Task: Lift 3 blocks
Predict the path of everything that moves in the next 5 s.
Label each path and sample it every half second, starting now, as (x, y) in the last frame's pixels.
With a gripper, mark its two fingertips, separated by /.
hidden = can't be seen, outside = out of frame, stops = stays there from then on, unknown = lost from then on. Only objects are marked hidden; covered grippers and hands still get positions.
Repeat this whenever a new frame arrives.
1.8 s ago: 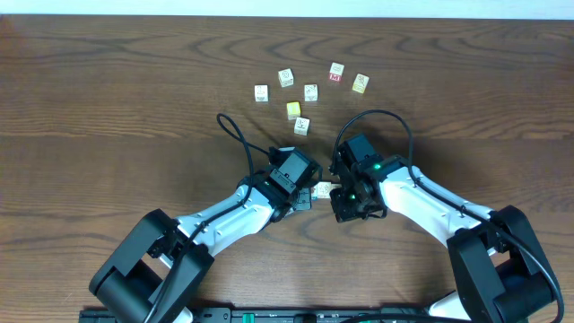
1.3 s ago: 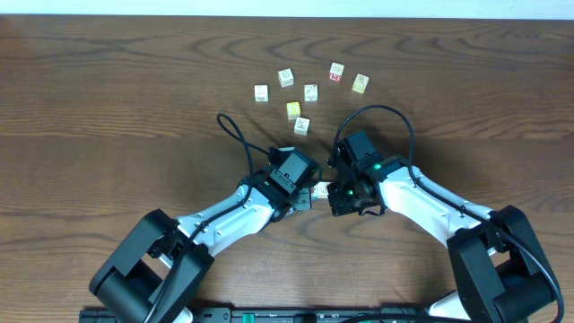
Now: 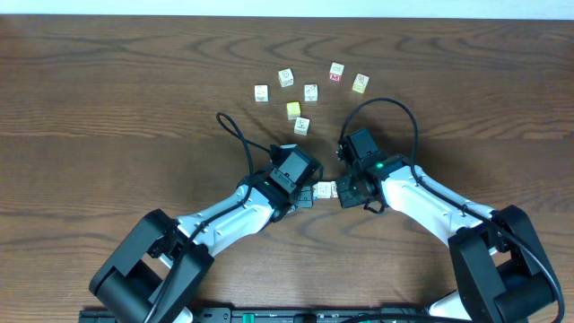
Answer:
robot's left gripper: (295, 188)/(297, 188) (295, 188)/(297, 188) (280, 197)/(282, 197) (291, 202)/(292, 202) (297, 205)/(298, 205) (303, 202)/(304, 202) (302, 202)/(304, 202) (303, 202)/(304, 202) (310, 202)/(311, 202) stops

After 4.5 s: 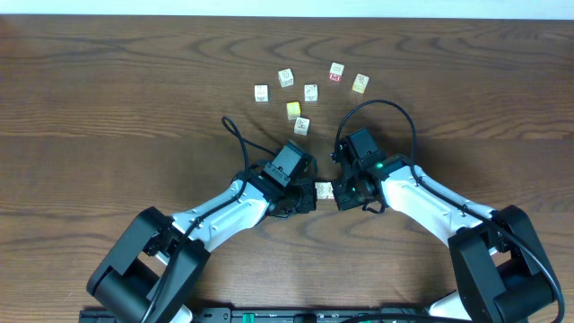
robot's left gripper: (309, 200)/(310, 200) (309, 200)/(310, 200) (310, 202)/(311, 202) (294, 216)/(295, 217) (279, 178)/(280, 178) (285, 181)/(287, 181) (287, 184)/(288, 184) (293, 184)/(294, 185) (292, 190)/(293, 190) stops

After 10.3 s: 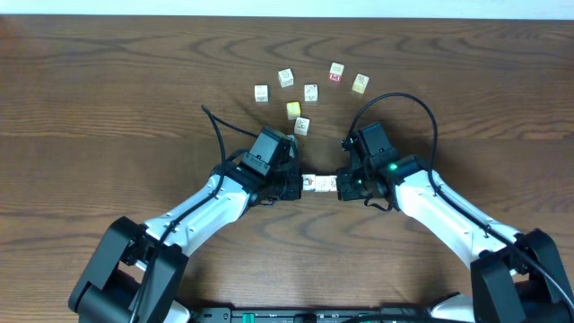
white block with blue side: (309, 182) (309, 180) (309, 178) (309, 178) (309, 177) (310, 175) (310, 173) stops
white picture block: (322, 184) (323, 183) (324, 180) (324, 179) (324, 178) (324, 177) (325, 174) stops
white block with red side: (335, 183) (336, 183) (337, 180) (337, 179) (338, 177) (338, 176) (339, 174) stops
robot's left gripper: (299, 185)/(300, 185) (300, 182)/(301, 182) (300, 179)/(301, 179) (300, 180)/(301, 180) (300, 179)/(301, 179) (300, 177)/(302, 177) (301, 176)/(302, 176) stops
robot's right gripper: (342, 184)/(342, 184) (343, 185)/(343, 185) (343, 183)/(343, 183) (343, 181)/(343, 181) (344, 179)/(344, 179) (344, 179)/(344, 179) (345, 175)/(345, 175) stops

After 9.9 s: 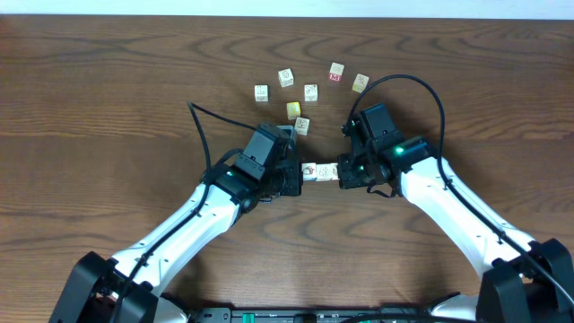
white block with blue side: (309, 171) (308, 175) (306, 176) (306, 178) (307, 181) (309, 183) (309, 184) (310, 184) stops
white picture block: (323, 172) (322, 175) (320, 176) (319, 177) (320, 180) (322, 182) (322, 184) (323, 186) stops
white block with red side: (337, 171) (335, 173) (334, 174) (333, 176) (333, 178) (334, 180) (335, 184) (336, 185) (339, 184) stops
robot's left gripper: (299, 174)/(300, 174) (298, 178)/(299, 179) (296, 179)/(297, 180) (296, 182)/(297, 182) (299, 186)/(300, 186) (301, 186)/(302, 186) (300, 186)/(301, 187) (300, 187)/(302, 187) (303, 187)/(304, 187) (290, 178)/(291, 178) (254, 149)/(273, 149)
robot's right gripper: (343, 173)/(343, 173) (342, 174)/(342, 174) (341, 175)/(341, 175) (340, 177)/(340, 177) (342, 178)/(342, 178) (343, 181)/(343, 181) (342, 189)/(342, 189) (343, 188)/(343, 188) (349, 185)/(349, 185) (350, 164)/(352, 164) (333, 131)/(374, 126)

